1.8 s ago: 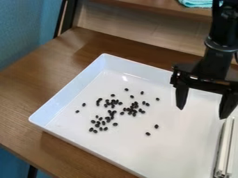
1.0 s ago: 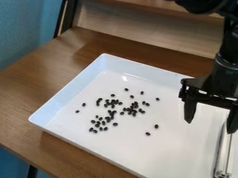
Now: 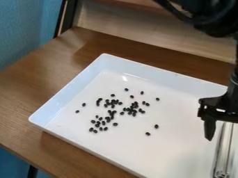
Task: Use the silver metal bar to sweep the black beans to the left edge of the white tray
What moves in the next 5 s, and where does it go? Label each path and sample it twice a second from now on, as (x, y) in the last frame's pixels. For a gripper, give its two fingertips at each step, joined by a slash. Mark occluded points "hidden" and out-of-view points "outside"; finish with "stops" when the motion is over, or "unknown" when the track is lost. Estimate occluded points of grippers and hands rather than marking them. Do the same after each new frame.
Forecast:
silver metal bar: (225, 148) (225, 148) (231, 150) (206, 139) (167, 126) (142, 117) (103, 102) (82, 93) (81, 95) (106, 112) (120, 129)
black beans: (117, 111) (117, 111) (117, 111) (117, 111) (117, 111) (113, 110) (94, 107) (83, 107) (77, 107) stops
black robot gripper: (209, 140)/(237, 151) (212, 145)/(237, 156) (220, 154)/(237, 161) (196, 144)/(213, 148) (157, 129)/(175, 132) (133, 119)/(149, 123) (94, 104)/(110, 108) (72, 95)/(89, 99) (71, 97)/(88, 101) (96, 114)/(113, 119) (111, 131)/(128, 136)

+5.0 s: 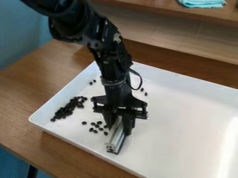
silver metal bar: (120, 129) (106, 114) (87, 104) (74, 101) (105, 100) (146, 98) (162, 102) (155, 101) (123, 96) (87, 98) (87, 107)
black beans: (78, 107) (77, 107) (72, 107) (67, 109) (67, 109) (68, 109) (69, 109) (69, 109) (68, 109) (66, 110) (65, 110)
black robot gripper: (111, 131)/(128, 136) (97, 116)/(113, 120) (78, 106)/(93, 111) (64, 104)/(80, 109) (96, 103)/(112, 107) (138, 102)/(154, 105) (154, 106)/(170, 109) (147, 106)/(163, 108) (115, 100)/(130, 102) (78, 101)/(93, 105) (77, 109)/(93, 113)

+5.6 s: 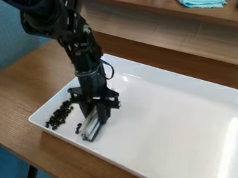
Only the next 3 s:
silver metal bar: (97, 117) (78, 112) (67, 100) (81, 87) (127, 88) (171, 118) (186, 136)
black robot gripper: (87, 120)/(103, 124) (68, 114)/(83, 118) (57, 103)/(73, 107) (70, 89)/(87, 93) (117, 92)/(135, 97) (160, 121)/(181, 128) (173, 133)/(203, 143)

